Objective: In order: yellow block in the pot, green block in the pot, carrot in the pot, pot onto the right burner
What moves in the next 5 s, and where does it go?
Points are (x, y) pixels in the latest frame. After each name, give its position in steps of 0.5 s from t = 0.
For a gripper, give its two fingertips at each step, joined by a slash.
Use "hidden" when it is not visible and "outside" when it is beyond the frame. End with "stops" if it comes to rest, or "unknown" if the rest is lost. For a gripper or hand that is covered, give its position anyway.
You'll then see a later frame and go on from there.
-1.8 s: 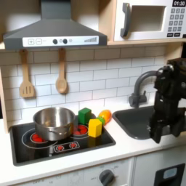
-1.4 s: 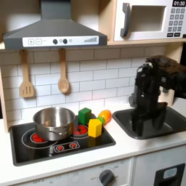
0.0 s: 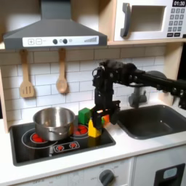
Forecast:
yellow hexagonal block: (95, 128) (95, 128) (95, 128) (94, 128) (94, 117) (86, 104) (71, 98) (54, 105) (46, 111) (46, 116) (47, 118)
gripper: (98, 128)/(110, 122) (91, 131)/(103, 125) (88, 134)/(100, 128) (86, 135)/(98, 130) (88, 131)/(98, 127) (82, 104)/(92, 100) (64, 102)/(74, 97) (48, 110)/(57, 105) (39, 116)/(49, 111) (39, 121)/(49, 116) (41, 122)/(51, 117)

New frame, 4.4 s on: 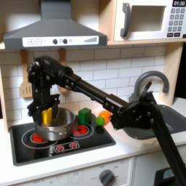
yellow hexagonal block: (45, 115) (47, 117) (48, 120) (47, 123) (46, 126) stops
gripper: (39, 120)/(49, 115) (40, 122)/(50, 117) (42, 122)/(52, 117) (44, 120)/(57, 113) (59, 103)/(72, 98) (75, 102)/(88, 97) (85, 104)/(96, 99) (84, 107)/(93, 101) (78, 111)/(87, 105) (77, 112)/(86, 106) (77, 113)/(86, 107)

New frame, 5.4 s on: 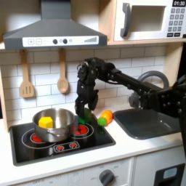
green block: (85, 116) (85, 116) (85, 116) (85, 116) (87, 112) (82, 100) (72, 102) (66, 107) (65, 112) (64, 115) (64, 117)
gripper: (79, 113)/(89, 107) (80, 115)/(89, 109) (79, 118)/(88, 112) (79, 119)/(87, 114) (80, 114)/(87, 110) (75, 102)/(82, 97) (66, 102)/(73, 97) (60, 112)/(66, 106) (59, 118)/(65, 112) (58, 120)/(65, 113) (58, 121)/(65, 114)

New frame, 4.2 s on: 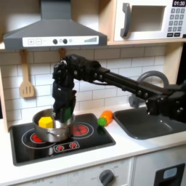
green block: (65, 115) (64, 116) (63, 119) (61, 124) stops
gripper: (59, 118)/(65, 112) (58, 121)/(65, 115) (57, 121)/(67, 113) (62, 114)/(71, 106) (77, 111)/(87, 104) (96, 112)/(102, 104) (106, 115)/(105, 106) (108, 114)/(106, 106) (109, 114)/(106, 105) (112, 116)/(108, 106) (113, 116)/(107, 106)

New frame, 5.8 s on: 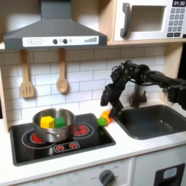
toy carrot: (105, 118) (105, 118) (105, 118) (106, 119) (107, 120) (105, 118) (96, 108) (88, 101) (85, 103) (81, 103) (76, 100)
gripper: (109, 115)/(102, 105) (109, 115)/(101, 106) (109, 117)/(101, 108) (109, 121)/(100, 113) (109, 126)/(100, 118) (108, 123)/(101, 116) (100, 111)/(94, 104) (83, 106)/(81, 101) (73, 109)/(75, 105) (74, 107)/(75, 101) (69, 105)/(69, 98)

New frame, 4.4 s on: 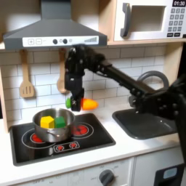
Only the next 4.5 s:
green block: (60, 125) (60, 125) (60, 125) (60, 125) (60, 125) (60, 125) (63, 124) stops
toy carrot: (82, 104) (77, 101) (70, 101) (63, 105) (57, 111) (54, 118) (55, 120) stops
gripper: (74, 108)/(76, 103) (71, 105)/(71, 98) (64, 106)/(63, 99) (56, 111)/(55, 104) (52, 117)/(50, 110) (49, 123)/(47, 113) (64, 111)/(64, 101) (71, 108)/(72, 97) (67, 115)/(71, 106) (66, 116)/(71, 108)

